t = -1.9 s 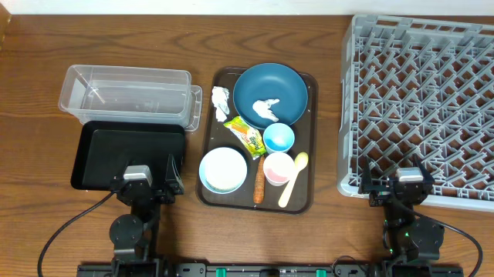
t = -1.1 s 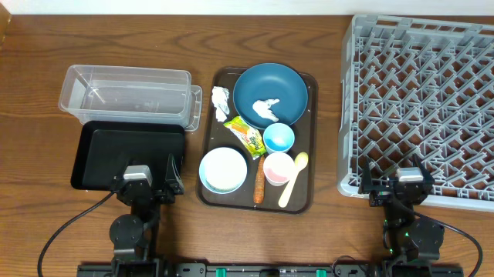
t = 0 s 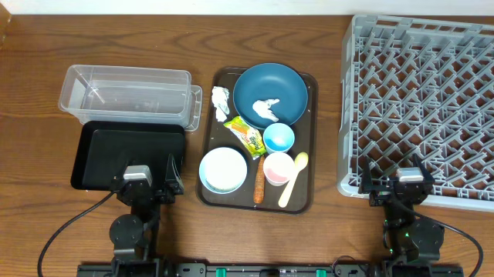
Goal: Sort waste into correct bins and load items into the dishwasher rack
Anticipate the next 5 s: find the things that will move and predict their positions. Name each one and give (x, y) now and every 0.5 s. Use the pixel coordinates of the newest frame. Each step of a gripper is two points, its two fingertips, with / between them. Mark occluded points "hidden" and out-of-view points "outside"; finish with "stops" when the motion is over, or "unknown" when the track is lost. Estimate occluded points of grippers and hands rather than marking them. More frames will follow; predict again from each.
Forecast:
crumpled white tissue: (221, 102) (221, 102) (221, 102) (221, 102) (221, 102) (221, 102) (221, 102) (221, 101) hidden hidden (147, 105)
robot's left gripper: (132, 160)/(170, 156) (133, 161)/(170, 155) (137, 139)/(175, 132) (159, 116)/(195, 112) (202, 109)/(234, 112) (206, 112)/(232, 114) (215, 114)/(224, 114) (217, 95)/(217, 95) (173, 84)/(174, 84) (160, 91)/(183, 88) (213, 109)/(235, 113)
robot's right gripper: (366, 157)/(411, 155) (378, 147)/(425, 147) (373, 114)/(419, 112) (362, 111)/(404, 107) stops

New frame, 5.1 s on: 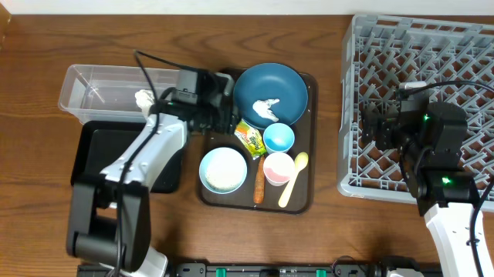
yellow-green snack wrapper: (245, 136) (245, 136) (246, 137) (248, 139) (248, 139) (235, 121) (201, 106) (167, 102) (153, 101) stops
robot's left gripper: (219, 113)/(240, 119) (225, 119)/(245, 128) (228, 123)/(247, 132) (229, 126)/(248, 136) (237, 134)/(239, 135) (221, 110)/(222, 111) (155, 81)/(156, 81) (132, 79)/(151, 78) (199, 56)/(221, 60) (248, 74)/(267, 80) (248, 93)/(266, 99)

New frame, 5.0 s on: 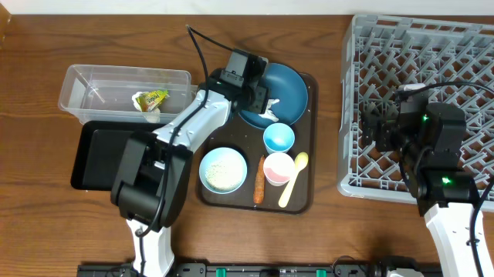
crumpled white tissue: (266, 109) (266, 109) (266, 110) (213, 102) (160, 94) hidden (149, 92) (149, 92) (149, 92) hidden hidden
light blue cup: (279, 138) (279, 138) (279, 138) (279, 138) (279, 138) (279, 138) (279, 138) (278, 138) (272, 126) (259, 79) (272, 82)
robot's left gripper: (248, 93)/(266, 99) (252, 104)/(265, 108) (258, 105)/(259, 106) (187, 68)/(188, 68) (134, 78)/(153, 74) (187, 93)/(204, 91) (246, 121)/(263, 125) (260, 137)/(270, 140) (263, 129)/(264, 130) (243, 71)/(244, 71) (264, 83)/(265, 83)
robot's right gripper: (362, 113)/(404, 110) (362, 113)/(404, 110) (362, 114)/(404, 110) (362, 114)/(404, 111) (362, 114)/(404, 111) (362, 115)/(403, 111) (362, 115)/(403, 111) (361, 116)/(403, 113) (364, 116)/(406, 113) (340, 101)/(375, 92) (299, 121)/(307, 84)

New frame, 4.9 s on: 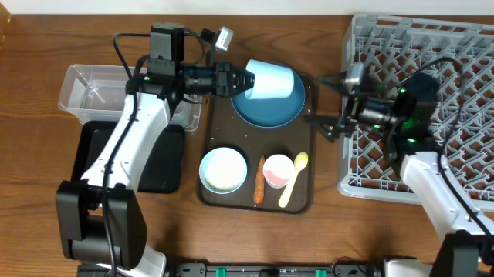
light blue cup: (269, 80) (281, 88) (293, 96) (292, 97) (297, 90) (335, 78) (419, 88) hidden hidden hidden (490, 162)
robot's left gripper: (260, 80)/(261, 80) (281, 93)/(281, 93) (284, 95)/(284, 95) (283, 95)/(284, 95) (262, 104)/(268, 103) (212, 110)/(221, 109) (199, 105)/(208, 104) stops
robot's right gripper: (303, 117)/(313, 82) (295, 121)/(303, 80) (294, 116)/(301, 80) (293, 112)/(297, 87) (293, 106)/(300, 90) (325, 83)/(344, 77) (433, 92)/(459, 100) outside outside outside outside

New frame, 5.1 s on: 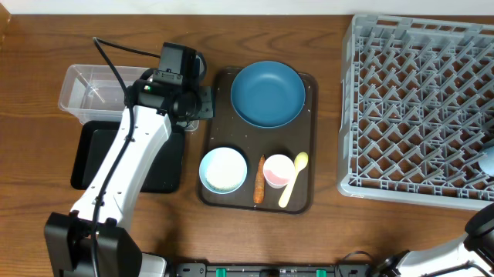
pink cup: (279, 171) (279, 171) (279, 171) (278, 171) (271, 151) (257, 100) (260, 71) (271, 71) (272, 74) (287, 69) (326, 58)
robot's left gripper: (198, 106)/(208, 105) (200, 111)/(216, 109) (235, 137)/(253, 140) (251, 161)/(268, 167) (263, 167)/(263, 167) (248, 118)/(249, 118) (243, 61)/(243, 61) (259, 73)/(259, 73) (259, 74)/(259, 74) (258, 73)/(259, 71) (228, 106)/(237, 102)
robot's right gripper: outside (469, 102)/outside (389, 81)/(418, 88) (368, 82)/(398, 86) (369, 82)/(399, 86) (377, 82)/(410, 87) (319, 91)/(334, 69) (282, 93)/(286, 58) (276, 91)/(276, 63) (277, 87)/(280, 66) (322, 74)/(338, 63)

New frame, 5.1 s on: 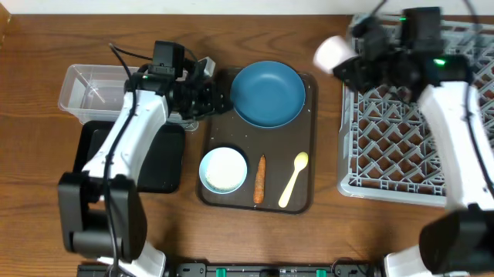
pink cup: (334, 55) (379, 79) (424, 103) (469, 127) (462, 131) (453, 137) hidden (453, 137) (453, 137) (453, 137) hidden
dark blue plate: (268, 94) (268, 94) (268, 94) (268, 94) (268, 94) (268, 94) (268, 94) (268, 94) (268, 94) (285, 77) (360, 15)
robot's left gripper: (221, 108)/(231, 106) (192, 97)/(204, 96) (190, 99)/(203, 97) (190, 99)/(203, 98) (190, 99)/(203, 98) (188, 103)/(205, 101) (185, 106)/(202, 105) stops
robot's right gripper: (340, 70)/(359, 62) (432, 95)/(458, 104) (465, 117)/(490, 128) (461, 122)/(485, 133) (454, 119)/(489, 136) (424, 93)/(452, 106) (324, 60)/(351, 56) (289, 77)/(316, 72) (300, 87)/(301, 87) (311, 72)/(311, 72) outside

